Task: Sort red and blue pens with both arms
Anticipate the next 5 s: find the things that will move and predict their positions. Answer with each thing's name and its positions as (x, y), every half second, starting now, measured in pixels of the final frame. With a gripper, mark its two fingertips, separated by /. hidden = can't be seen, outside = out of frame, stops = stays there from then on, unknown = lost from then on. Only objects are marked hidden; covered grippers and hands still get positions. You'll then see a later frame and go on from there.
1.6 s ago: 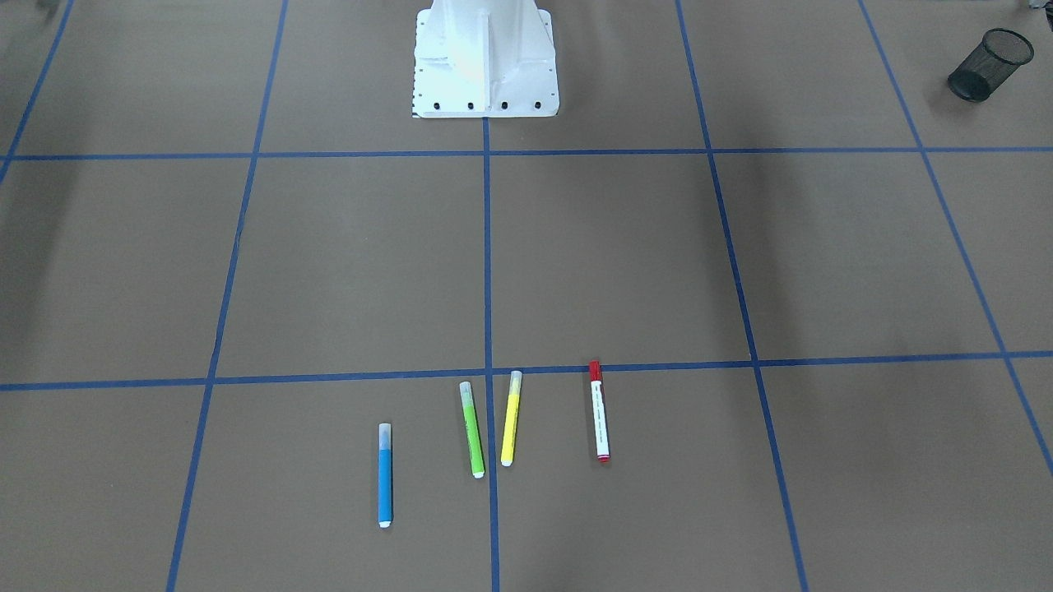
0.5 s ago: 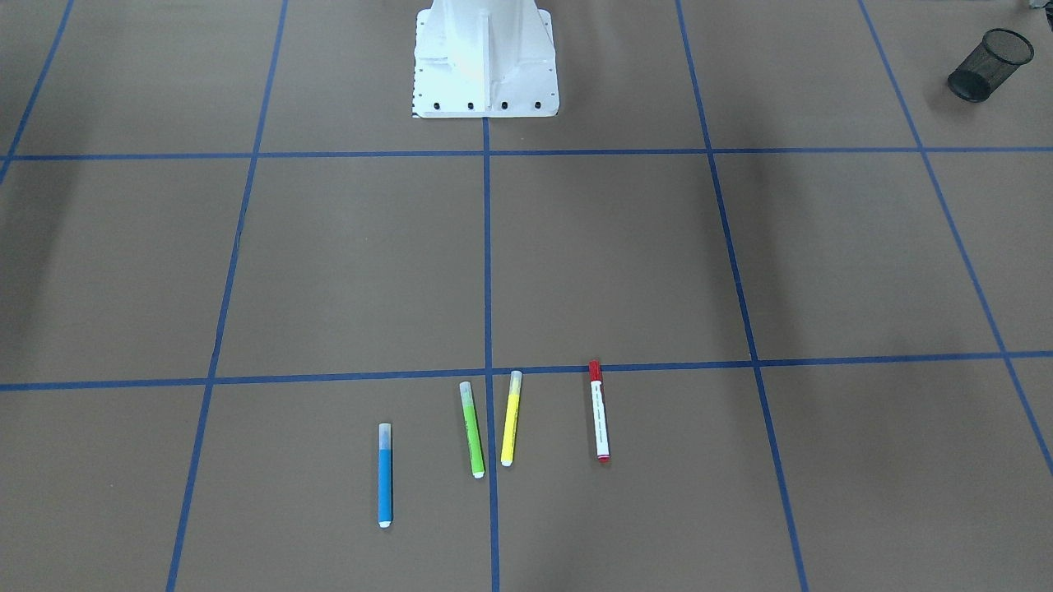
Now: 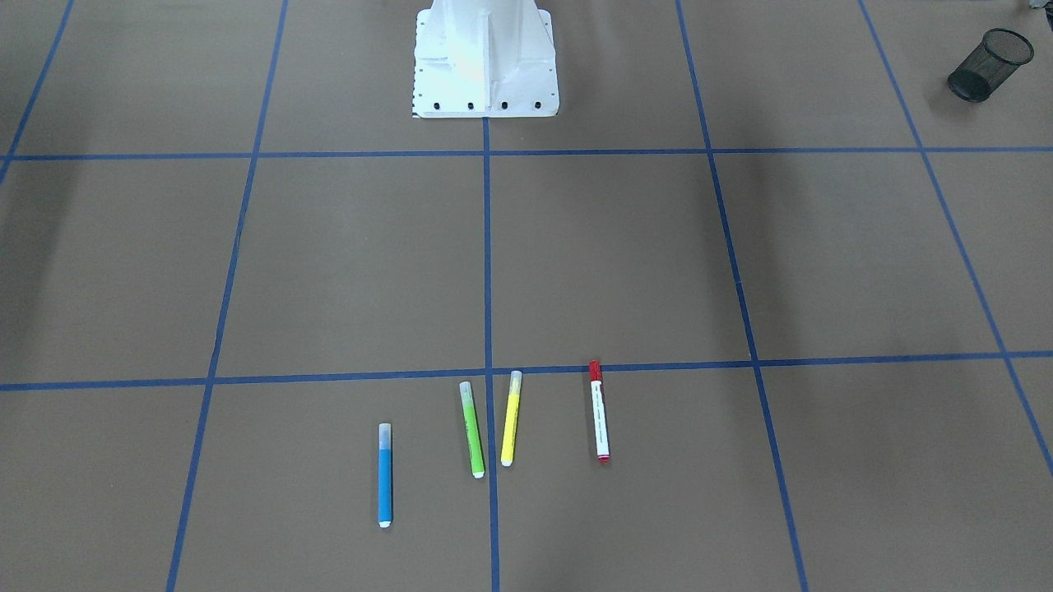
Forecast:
robot's left gripper: outside outside outside outside/(1024, 280) (972, 336)/(894, 322) (771, 368)/(702, 362) (659, 398)/(594, 396) (623, 398)/(568, 398) (615, 394)/(568, 394) (603, 393)/(575, 393) (593, 391)/(581, 391)
robot's right gripper: outside outside outside outside outside (43, 362)/outside (167, 381)/(87, 393) (199, 392)/(120, 402) stops

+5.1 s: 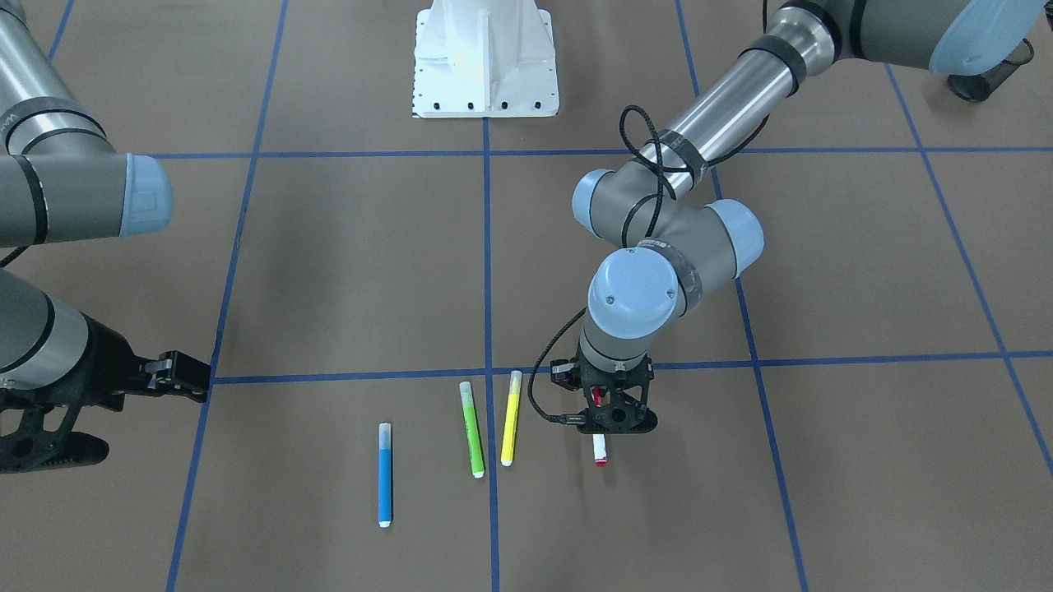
red and white marker: (597, 413) (681, 415) (764, 418) (830, 418) (857, 413) (883, 408) (904, 387) (933, 357) (968, 332) (981, 322) (990, 314)
robot's left gripper: (595, 392)/(584, 392) (630, 400)/(619, 402) (723, 403)/(711, 406) (836, 385)/(824, 388) (875, 377)/(863, 380) (875, 377)/(863, 380) (880, 368)/(867, 371) (929, 324)/(916, 327) (970, 288)/(957, 290) stops
robot's right gripper: (203, 395)/(125, 404) (215, 401)/(137, 409) (300, 429)/(226, 436) (369, 437)/(299, 443) (402, 442)/(339, 448) (405, 442)/(349, 447) (404, 447)/(354, 450) (402, 448)/(357, 451) (397, 450)/(360, 453) (399, 451)/(366, 453) (401, 449)/(373, 451)

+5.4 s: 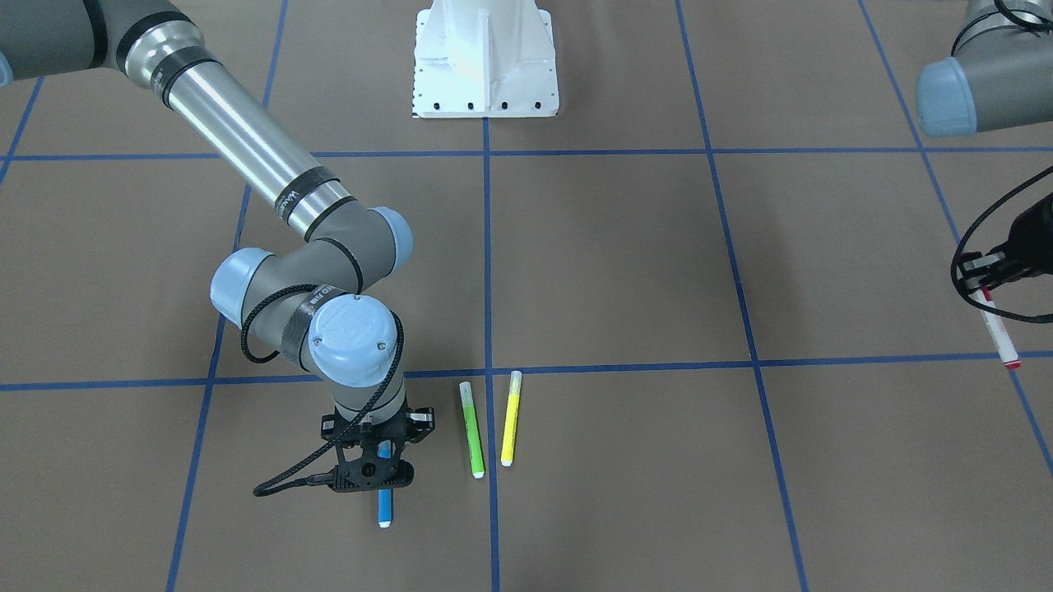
red and white marker: (990, 314) (989, 314) hidden hidden hidden hidden hidden hidden (1028, 11) (1017, 14) (1004, 17)
blue marker: (385, 475) (385, 475) (360, 482) (322, 492) (217, 508) (143, 518) hidden hidden hidden hidden hidden
robot's left gripper: (974, 285)/(961, 287) (973, 285)/(960, 287) (990, 266)/(976, 268) outside/(1043, 195) outside outside outside (1034, 7)/(1030, 13) outside/(1001, 4) outside/(984, 2) outside/(981, 5)
robot's right gripper: (399, 448)/(373, 450) (392, 448)/(380, 449) (389, 456)/(377, 458) (337, 456)/(323, 458) (242, 467)/(227, 471) (61, 479)/(42, 485) outside outside outside outside outside

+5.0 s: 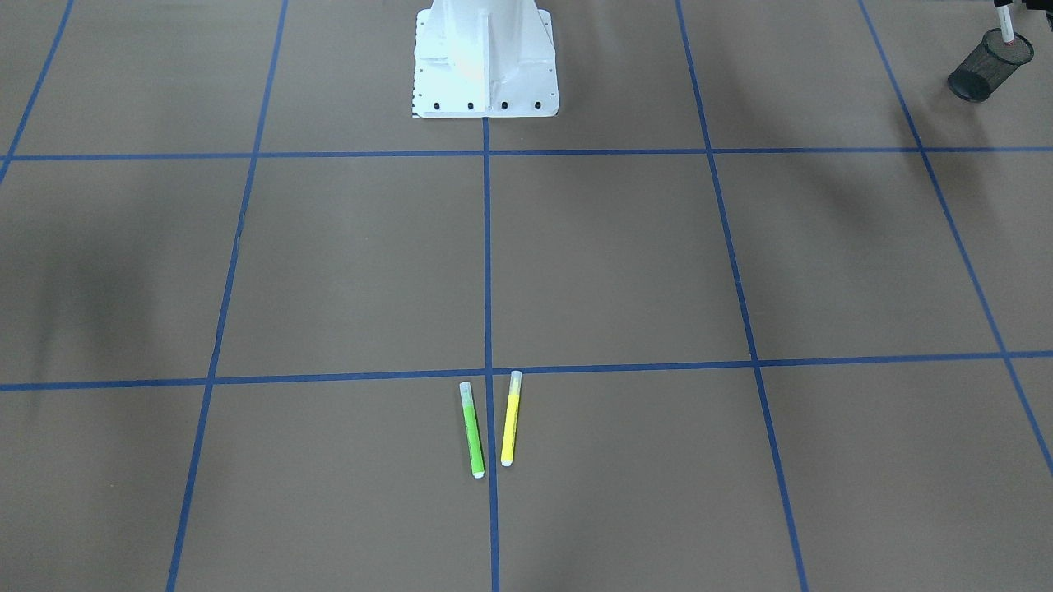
red and white marker: (1004, 16) (997, 38) (990, 58) stops
robot's left gripper: outside/(981, 5) outside/(1008, 20) outside outside outside outside outside stops

